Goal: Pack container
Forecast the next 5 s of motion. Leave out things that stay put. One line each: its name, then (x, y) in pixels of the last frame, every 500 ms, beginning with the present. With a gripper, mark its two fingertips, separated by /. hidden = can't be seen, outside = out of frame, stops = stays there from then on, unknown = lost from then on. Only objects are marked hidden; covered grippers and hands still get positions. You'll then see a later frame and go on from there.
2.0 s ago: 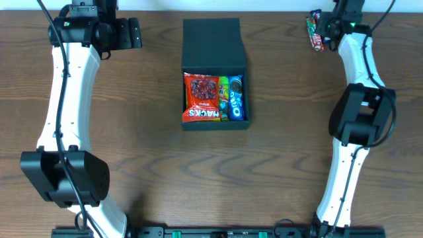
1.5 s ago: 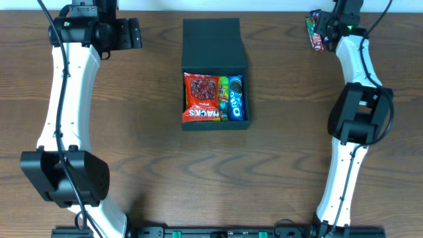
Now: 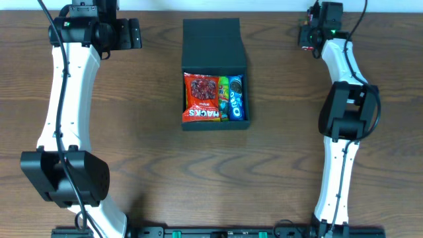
red and green candy bar: (307, 34) (289, 48) (262, 60) (234, 73) (225, 99) (223, 104) stops
dark blue chocolate bar: (314, 26) (294, 42) (268, 55) (241, 69) (231, 93) stops
left gripper: (140, 45)/(139, 22) (140, 45)/(139, 21) (140, 42)/(138, 19) (139, 40)/(138, 17) (139, 39)/(138, 15) (139, 39)/(138, 16) (136, 38)/(135, 20) (161, 50)/(161, 45) (178, 61)/(177, 58) (182, 56)/(181, 54) (184, 53)/(183, 50)
right gripper: (302, 37)/(316, 36) (284, 48)/(298, 46) (257, 58)/(271, 57) (229, 69)/(245, 67) (219, 94)/(237, 94) (222, 85)/(243, 86) (249, 58)/(263, 59) (261, 57)/(264, 59) (251, 59)/(252, 62) (246, 57)/(247, 60) (247, 53)/(248, 56)

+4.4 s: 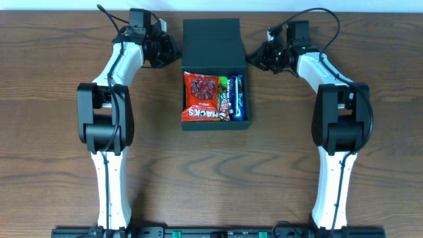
dark green box with hinged lid: (215, 75) (215, 73) (215, 64) (216, 63) (216, 62) (216, 76) (216, 94) (215, 97) stops
left gripper: (181, 56)/(180, 54) (184, 57)/(183, 54) (183, 36)/(182, 33) (181, 35)/(181, 32) (179, 35)/(179, 31) (177, 38)/(177, 34) (175, 42)/(174, 39) (164, 56)/(163, 52) (146, 90)/(147, 86) (152, 175)/(154, 171) (167, 194)/(171, 188)
right gripper: (246, 58)/(247, 60) (247, 56)/(248, 58) (248, 42)/(249, 45) (251, 41)/(251, 45) (253, 41)/(254, 45) (253, 47)/(254, 51) (252, 55)/(253, 58) (282, 42)/(283, 45) (300, 97)/(304, 120) (305, 189)/(308, 201) (285, 208)/(290, 217)

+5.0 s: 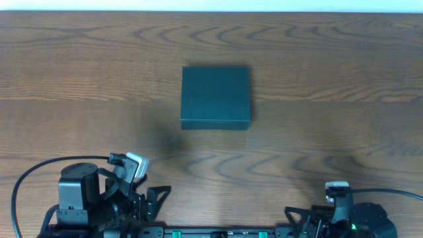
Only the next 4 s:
left gripper: (167, 194)/(171, 188) (169, 193)/(173, 186) (145, 143)/(96, 143) (137, 139)/(101, 141) stops
right gripper: (285, 208)/(290, 217) (282, 204)/(286, 212) (282, 204)/(286, 212) (282, 204)/(286, 212) (282, 204)/(286, 212) (284, 196)/(293, 205) (280, 185)/(298, 191) (277, 175)/(303, 177) (274, 165)/(307, 163)

